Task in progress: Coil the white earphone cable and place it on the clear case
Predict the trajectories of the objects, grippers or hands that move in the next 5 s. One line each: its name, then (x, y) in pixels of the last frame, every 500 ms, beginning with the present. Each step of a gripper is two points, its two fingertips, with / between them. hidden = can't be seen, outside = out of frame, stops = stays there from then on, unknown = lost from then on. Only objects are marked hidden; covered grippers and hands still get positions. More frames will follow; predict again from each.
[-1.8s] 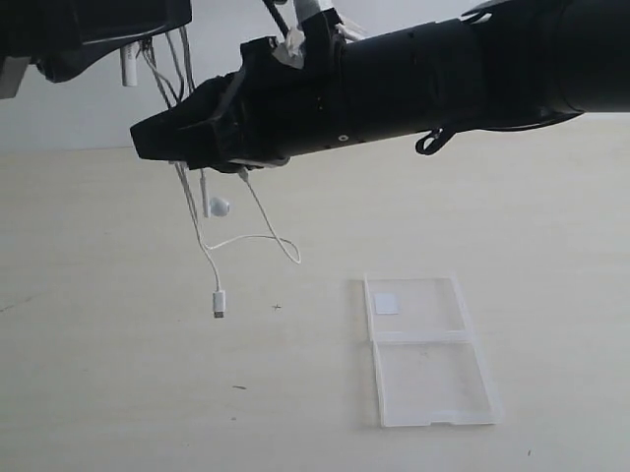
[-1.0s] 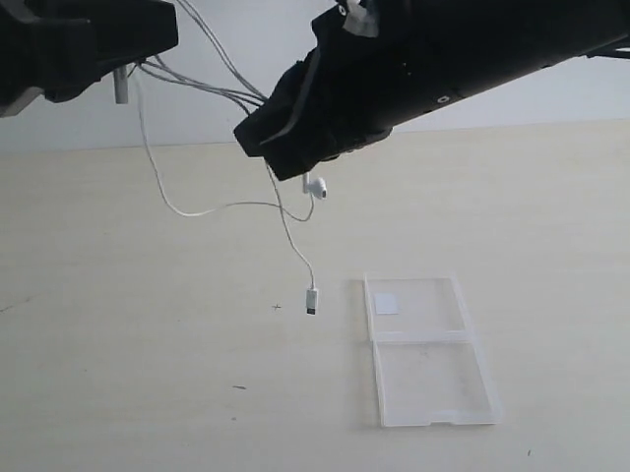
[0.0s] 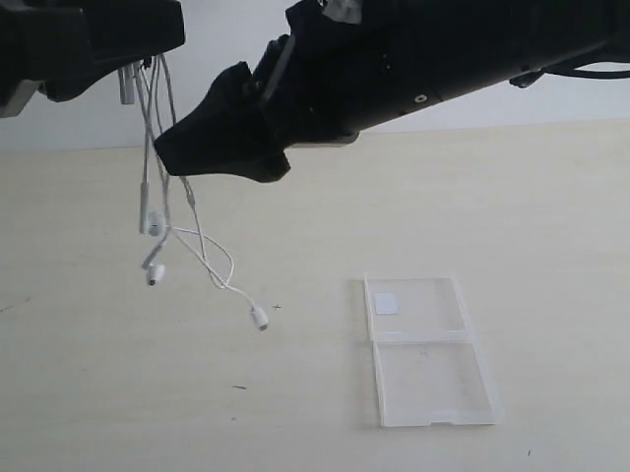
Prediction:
white earphone cable: (174, 181) (180, 193) (195, 166) (198, 167) (196, 167) (202, 161) (201, 143) (207, 129) (227, 124) (227, 139) (223, 160)
robot's left gripper: (176, 16)/(178, 16) (176, 15)/(178, 15) (182, 19)/(184, 19) (180, 17)/(182, 18) (190, 25)/(192, 25) (177, 22)/(179, 22) (181, 25)/(183, 26) (183, 27)/(185, 27) (181, 31)/(184, 32) (198, 46)/(201, 47) (212, 54)/(214, 55)
robot's right gripper: (163, 157)/(228, 120) (142, 150)/(207, 119) (139, 135)/(204, 110) (138, 124)/(203, 99) (138, 122)/(205, 98) (138, 117)/(204, 94) (133, 100)/(202, 78) (170, 90)/(185, 85) (204, 105)/(219, 99) (209, 112)/(223, 104) (184, 151)/(209, 128)

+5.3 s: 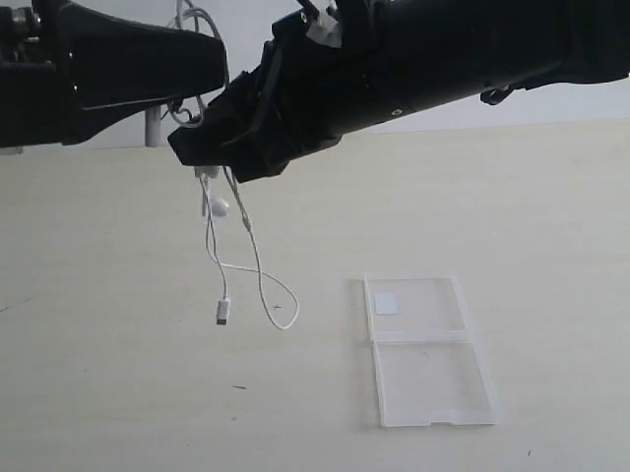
white earphone cable: (222, 173) (240, 156) (264, 170) (331, 167) (408, 157) (437, 166) (450, 182) (455, 221) (442, 261) (428, 288) (426, 318)
robot's left gripper: (223, 56)/(225, 56) (229, 26)/(230, 26) (201, 47)/(208, 48) (163, 91)/(214, 102) (161, 86)/(200, 93) (149, 175)/(150, 176) (143, 192)/(143, 192) (134, 247)/(135, 247) (139, 251)/(139, 251) stops
robot's right gripper: (174, 149)/(213, 117) (191, 107)/(202, 99) (240, 155)/(250, 147) (328, 177)/(338, 168) (385, 70)/(398, 59) (433, 82)/(446, 72) (440, 97)/(452, 87) (457, 159)/(468, 149) (434, 203)/(445, 194) (440, 228)/(451, 221) (431, 289)/(440, 283)

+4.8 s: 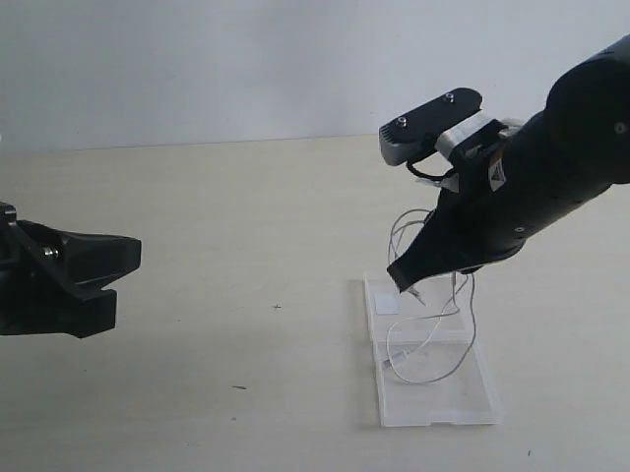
white earphone cable: (427, 305) (423, 338) (421, 357) (411, 347) (408, 337) stops
robot's left gripper: (140, 250)/(140, 250) (141, 251)/(142, 251) (128, 305)/(129, 305) (126, 304)/(127, 305) (124, 303)/(125, 303) (76, 267)/(77, 267) (32, 243)/(33, 243) stops
robot's right gripper: (428, 260)/(438, 254) (430, 314)/(439, 309) (414, 352)/(448, 336) (423, 348)/(470, 328) (432, 326)/(476, 302) (504, 214)/(509, 211) outside outside outside outside outside

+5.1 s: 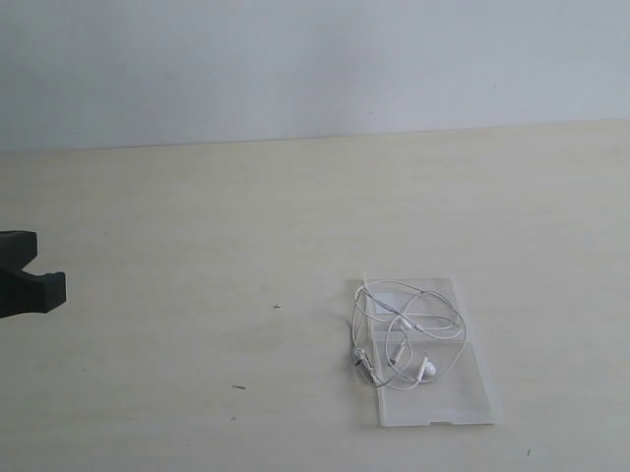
robot's left gripper: (32, 244)/(33, 244) (32, 244)/(33, 244) (32, 244)/(33, 244) (32, 243)/(33, 243) outside outside outside outside outside outside outside

